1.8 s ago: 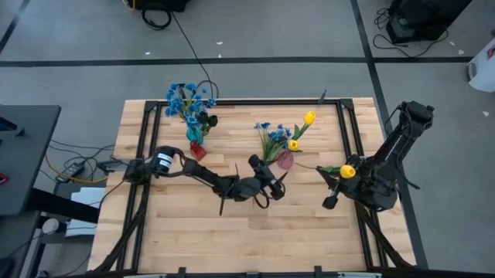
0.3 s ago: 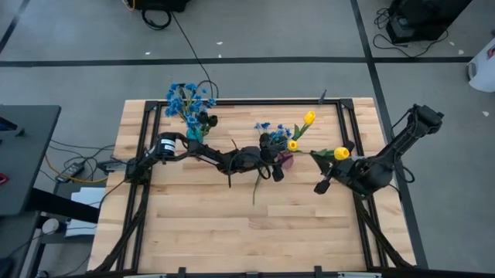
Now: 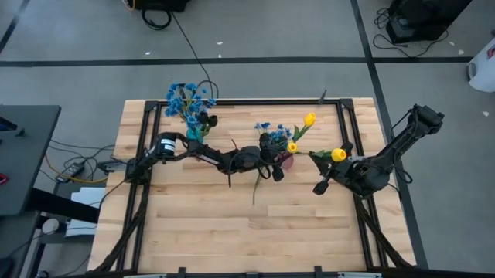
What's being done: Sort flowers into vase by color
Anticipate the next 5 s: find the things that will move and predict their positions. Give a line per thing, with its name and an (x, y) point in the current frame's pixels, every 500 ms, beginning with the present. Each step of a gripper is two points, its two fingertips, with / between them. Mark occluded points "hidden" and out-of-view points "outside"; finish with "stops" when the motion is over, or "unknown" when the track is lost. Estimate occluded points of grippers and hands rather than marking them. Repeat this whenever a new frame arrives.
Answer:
yellow tulip: (324, 155) (314, 153) (310, 144) (307, 141) (299, 141) (290, 145) (291, 145) (293, 146) (299, 146) (299, 154) (301, 158)
pink glass vase: (285, 160) (285, 160) (285, 160) (286, 160) (286, 161) (288, 161) (287, 161) (287, 161) (286, 162) (288, 170) (294, 174)
robot's left gripper: (290, 148)/(292, 154) (290, 149)/(292, 154) (290, 149)/(292, 154) (290, 149)/(292, 154) (290, 149)/(292, 154) (291, 147)/(293, 152) (292, 147)/(294, 152) (292, 147)/(294, 152) (292, 149)/(294, 154) (295, 158)/(296, 164) (299, 162)/(300, 168)
robot's right gripper: (309, 153)/(309, 153) (302, 153)/(302, 152) (301, 147)/(302, 146) (303, 145)/(303, 144) (295, 143)/(296, 143) (289, 149)/(289, 148) (291, 151)/(291, 150) (294, 157)/(296, 151) (298, 167)/(302, 159) (301, 178)/(304, 169) (305, 189)/(307, 181)

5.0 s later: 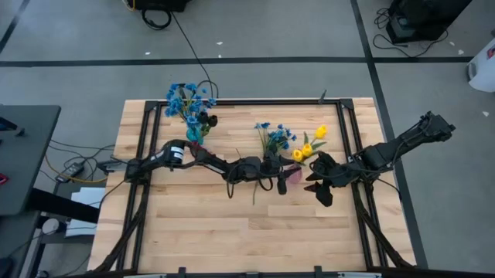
robot's left gripper: (299, 162)/(300, 168) (300, 162)/(302, 168) (297, 160)/(300, 173) (277, 155)/(281, 168) (265, 148)/(270, 161) (235, 132)/(240, 141) (244, 136)/(248, 145) (245, 137)/(249, 146) (249, 139)/(253, 148) (257, 142)/(261, 151) (267, 153)/(270, 161)
robot's right gripper: (305, 189)/(307, 181) (305, 190)/(307, 181) (307, 193)/(308, 184) (312, 184)/(313, 174) (312, 180)/(311, 171) (313, 169)/(314, 159) (313, 167)/(314, 156) (312, 167)/(313, 157) stops

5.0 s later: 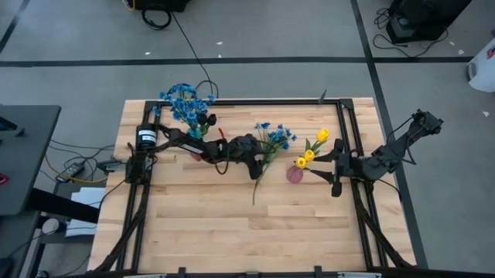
black tulip: (268, 155) (268, 155) (269, 156) (270, 156) (273, 154) (276, 153) (271, 144) (271, 137) (270, 135) (251, 152) (245, 169)
robot's left gripper: (267, 153)/(270, 161) (267, 156)/(270, 165) (270, 158)/(272, 166) (273, 158)/(275, 166) (268, 162)/(271, 169) (265, 158)/(266, 162) (258, 152)/(258, 153) (254, 139)/(254, 139) (252, 137)/(252, 138) (237, 156)/(237, 157) (231, 171)/(231, 172)
robot's right gripper: (310, 170)/(311, 160) (308, 172)/(309, 161) (307, 172)/(308, 162) (307, 172)/(308, 162) (307, 173)/(308, 162) (307, 173)/(308, 163) (307, 173)/(308, 163) (307, 173)/(308, 163) (307, 175)/(308, 165) (303, 184)/(303, 174) (283, 204)/(283, 193)

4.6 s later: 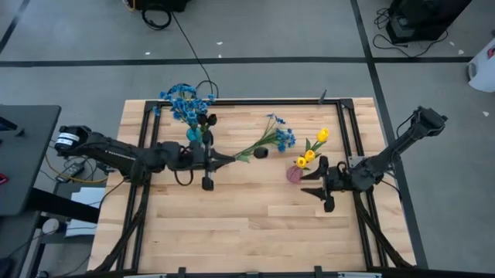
black tulip: (247, 155) (244, 173) (241, 191) (239, 200) (239, 196) (238, 192) (240, 190) (241, 189) (242, 187) (235, 186) (212, 176)
robot's left gripper: (235, 158)/(235, 159) (230, 174)/(231, 174) (227, 189)/(227, 189) (222, 200)/(222, 201) (222, 200)/(222, 201) (224, 191)/(224, 192) (231, 181)/(231, 192) (239, 180)/(240, 188) (238, 180)/(239, 186) (239, 182)/(239, 184) (220, 175)/(220, 176)
robot's right gripper: (301, 188)/(300, 178) (275, 204)/(276, 193) (245, 202)/(249, 191) (230, 204)/(233, 192) (224, 206)/(228, 189) (224, 196)/(226, 189) (228, 188)/(229, 186) (230, 184)/(231, 182) (233, 184)/(234, 182) (233, 190)/(236, 183) (254, 203)/(264, 188)

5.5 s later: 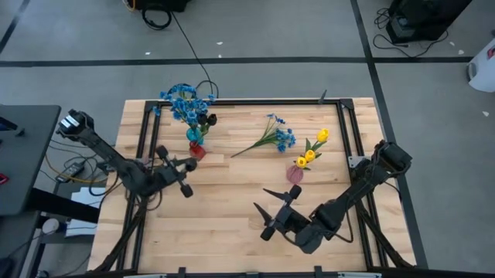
black tulip: (184, 165) (184, 163) (184, 159) (184, 151) (186, 149) (188, 148) (194, 149) (217, 161) (244, 179) (255, 189) (254, 187)
red glass vase: (197, 151) (197, 151) (197, 151) (197, 151) (200, 156) (204, 161) (210, 167) (226, 179) (248, 195) (258, 203) (258, 202)
robot's left gripper: (198, 158)/(199, 159) (191, 153)/(191, 154) (193, 148)/(194, 149) (191, 143)/(191, 144) (192, 141)/(193, 142) (196, 144)/(197, 144) (206, 154)/(206, 155) (225, 165)/(225, 166) (254, 184)/(254, 185) (263, 191)/(263, 193) (258, 190)/(258, 200)
robot's right gripper: (255, 203)/(264, 190) (254, 202)/(263, 189) (252, 202)/(261, 189) (252, 202)/(261, 189) (252, 202)/(261, 189) (252, 203)/(260, 189) (251, 205)/(259, 191) (257, 209)/(264, 195) (273, 210)/(280, 196) (280, 216)/(286, 201) (280, 218)/(286, 202)

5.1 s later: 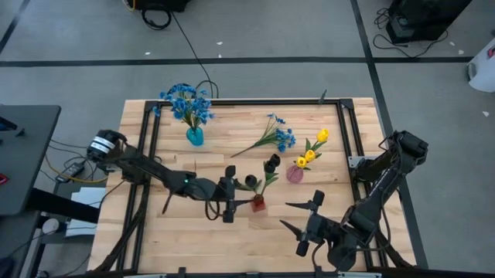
blue flower sprig: (273, 137) (273, 137) (273, 137) (273, 137) (274, 137) (276, 134) (267, 133) (259, 153) (252, 187) (248, 216) (256, 219)
black tulip: (254, 187) (257, 175) (259, 170) stops
robot's left gripper: (255, 190)/(254, 200) (253, 173)/(254, 181) (259, 156)/(260, 161) (259, 141)/(261, 146) (256, 142)/(258, 148) (258, 141)/(259, 142) (255, 130)/(255, 132) (228, 163)/(228, 165) (218, 193)/(218, 195) (226, 206)/(226, 208) (237, 208)/(237, 210)
robot's right gripper: (281, 219)/(286, 204) (281, 219)/(286, 203) (281, 220)/(286, 204) (279, 219)/(284, 203) (278, 218)/(283, 203) (279, 218)/(284, 203) (278, 217)/(283, 202) (258, 228)/(261, 212) (238, 223)/(242, 206) (231, 216)/(237, 192) (233, 219)/(236, 196)

